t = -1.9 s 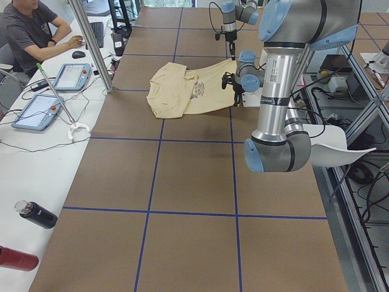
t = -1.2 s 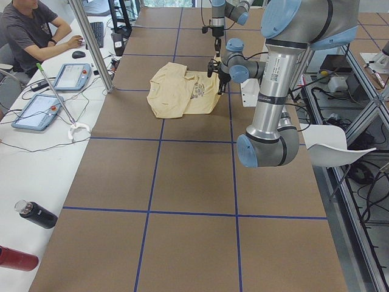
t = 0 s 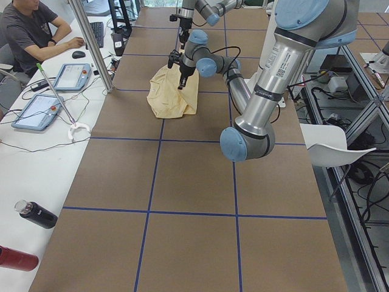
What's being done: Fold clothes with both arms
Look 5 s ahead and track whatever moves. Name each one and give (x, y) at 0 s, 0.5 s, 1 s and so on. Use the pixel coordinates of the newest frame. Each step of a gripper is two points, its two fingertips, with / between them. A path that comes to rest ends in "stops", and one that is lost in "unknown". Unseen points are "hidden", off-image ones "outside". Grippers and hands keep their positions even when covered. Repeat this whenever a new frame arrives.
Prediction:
robot's left gripper: (180, 89)/(180, 89) (174, 89)/(175, 89) (171, 93)/(171, 93) (161, 95)/(161, 95) (152, 100)/(152, 100) (151, 104)/(151, 104) (155, 104)/(155, 104) (157, 106)/(157, 106) (157, 107)/(158, 104) (156, 108)/(159, 98) (155, 105)/(159, 93)
robot's right gripper: (183, 50)/(183, 50) (175, 49)/(175, 49) (170, 51)/(170, 51) (167, 55)/(167, 55) (164, 59)/(164, 59) (164, 60)/(164, 60) (164, 62)/(164, 62) (165, 64)/(165, 64) (164, 64)/(164, 64) (162, 65)/(165, 62) (163, 62)/(167, 58)

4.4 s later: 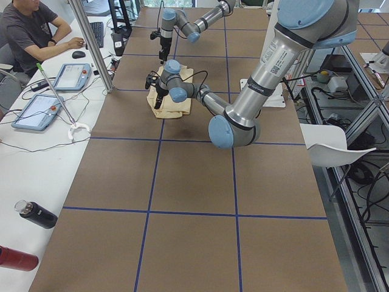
pale yellow T-shirt: (171, 92) (171, 92) (171, 92) (171, 92) (171, 92) (171, 92) (171, 92) (174, 92) (179, 91) (184, 91) (194, 92)
robot's left gripper: (156, 108)/(158, 98) (155, 105)/(158, 93) (158, 103)/(161, 91) (159, 101)/(162, 88) stops
robot's right gripper: (163, 65)/(165, 62) (162, 62)/(167, 58) (174, 63)/(179, 59) (184, 71)/(189, 66) (188, 74)/(192, 69) (189, 75)/(194, 70) (191, 75)/(192, 73) (193, 74)/(193, 73) (200, 73)/(201, 73) (220, 80)/(220, 80) (231, 86)/(231, 86)

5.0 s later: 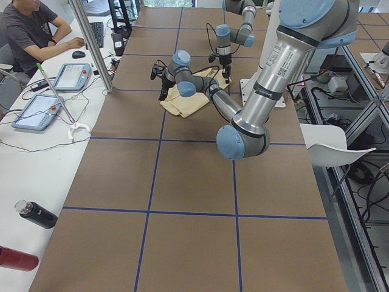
robot's left gripper: (160, 101)/(163, 89) (161, 100)/(164, 88) (163, 98)/(166, 86) (176, 103)/(178, 91) (183, 110)/(184, 98) (185, 115)/(185, 103) (186, 117)/(186, 105) (186, 118)/(186, 107) (186, 119)/(186, 109) (186, 118)/(186, 110) (186, 114)/(186, 113)
robot's right gripper: (231, 86)/(231, 86) (231, 87)/(232, 85) (214, 80)/(217, 76) (194, 66)/(198, 64) (189, 63)/(194, 61) stops

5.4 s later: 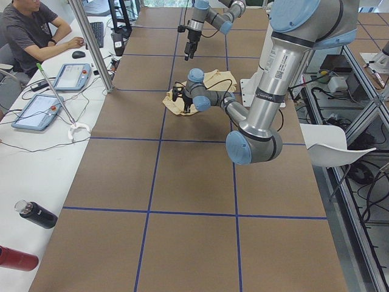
pale yellow T-shirt: (199, 92) (198, 92) (197, 93) (192, 96) (188, 97) (184, 97) (180, 98) stops
robot's left gripper: (185, 113)/(185, 110) (183, 111)/(183, 111) (178, 113)/(178, 113) (166, 112)/(166, 111) (155, 107)/(155, 106) (147, 100)/(147, 100) (142, 100)/(142, 100) (133, 104)/(133, 93) (133, 110)/(135, 98) (140, 115)/(143, 102) (143, 117)/(145, 103)
robot's right gripper: (186, 61)/(191, 59) (186, 61)/(190, 59) (185, 60)/(190, 58) (184, 60)/(189, 58) (182, 59)/(187, 57) (182, 59)/(187, 57) (181, 58)/(187, 56) (181, 59)/(187, 56) (184, 62)/(189, 58) (193, 70)/(195, 64) (202, 84)/(200, 76)

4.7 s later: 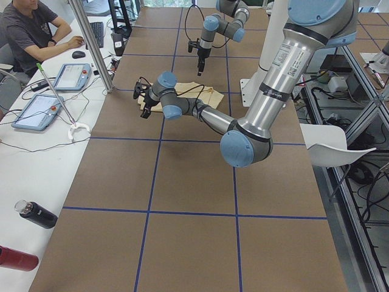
robot's right gripper: (199, 76)/(199, 68) (203, 90)/(201, 81) (207, 93)/(205, 84) (208, 92)/(206, 83) (207, 90)/(205, 80) (206, 85)/(204, 75) (205, 83)/(202, 74) (201, 83)/(198, 73) (192, 89)/(189, 79) (190, 91)/(186, 82) (188, 91)/(186, 84)

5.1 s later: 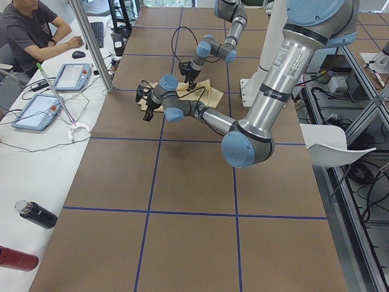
robot's right gripper: (188, 91)/(185, 84) (187, 90)/(184, 83) (184, 88)/(182, 81) (184, 88)/(182, 81) (184, 88)/(182, 81) (183, 87)/(181, 79) (182, 85)/(179, 78) (180, 83)/(178, 76) (179, 81)/(177, 75) (175, 75)/(173, 68) (169, 73)/(167, 64)

